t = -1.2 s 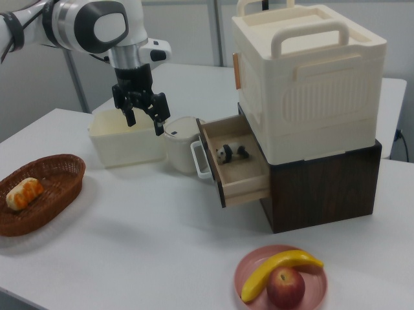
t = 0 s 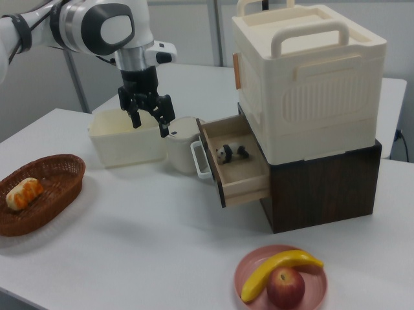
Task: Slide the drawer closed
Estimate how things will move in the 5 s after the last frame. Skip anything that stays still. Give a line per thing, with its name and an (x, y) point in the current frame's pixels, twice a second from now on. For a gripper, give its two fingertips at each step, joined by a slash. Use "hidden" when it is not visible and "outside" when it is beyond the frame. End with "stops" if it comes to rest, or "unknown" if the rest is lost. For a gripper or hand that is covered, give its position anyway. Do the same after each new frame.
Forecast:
wooden drawer with white handle: (238, 159) (238, 159) (238, 159) (238, 159) (238, 159) (239, 159) (242, 158) (254, 156) (267, 154) (275, 152) (282, 151)
black robot gripper: (137, 127)/(165, 136) (143, 131)/(162, 137) (149, 135)/(159, 138) (157, 141)/(160, 142) (172, 154)/(174, 155) (184, 161)/(186, 163) (192, 160)/(194, 161) (205, 159)/(207, 161) (219, 158)/(220, 160) (228, 158)/(230, 160) (236, 159)/(238, 161)

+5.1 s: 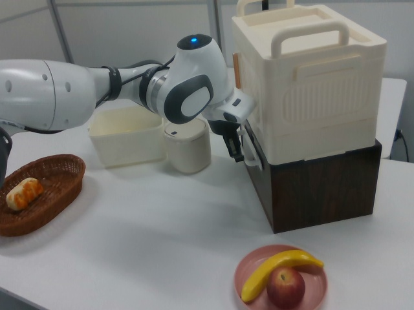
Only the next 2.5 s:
black robot gripper: (238, 160)/(240, 161) (230, 157)/(232, 159) (188, 142)/(197, 144) (147, 128)/(162, 130) (132, 119)/(154, 124) (133, 113)/(161, 121)

